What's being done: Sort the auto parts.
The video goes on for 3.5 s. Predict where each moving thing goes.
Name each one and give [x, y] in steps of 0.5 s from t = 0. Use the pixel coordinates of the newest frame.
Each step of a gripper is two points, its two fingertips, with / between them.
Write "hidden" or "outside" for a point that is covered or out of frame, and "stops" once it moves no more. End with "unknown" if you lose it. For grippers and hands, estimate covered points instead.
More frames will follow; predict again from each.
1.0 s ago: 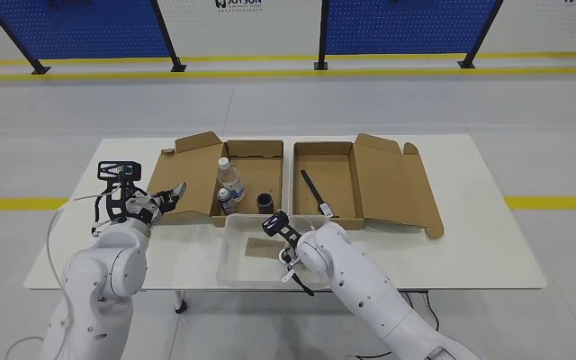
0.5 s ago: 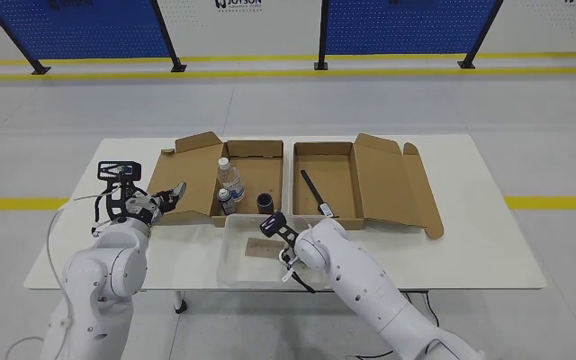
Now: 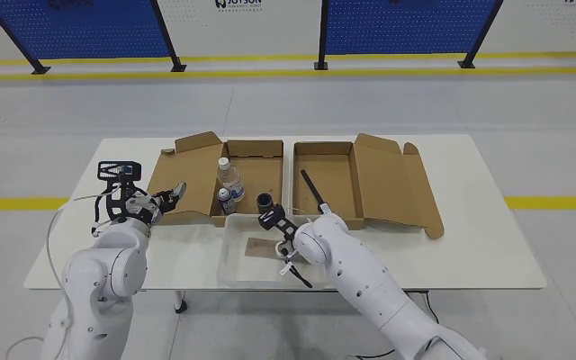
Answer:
white tape roll: [283, 248] [278, 234] [283, 218] [327, 195] [344, 190] stops
robot's right gripper: [290, 244]/[291, 243] [285, 227]/[286, 227] [290, 209]/[291, 209] [346, 179]/[347, 179] [346, 186]/[358, 184] [338, 148]/[374, 153] [359, 151]/[405, 164] [362, 153]/[408, 165]

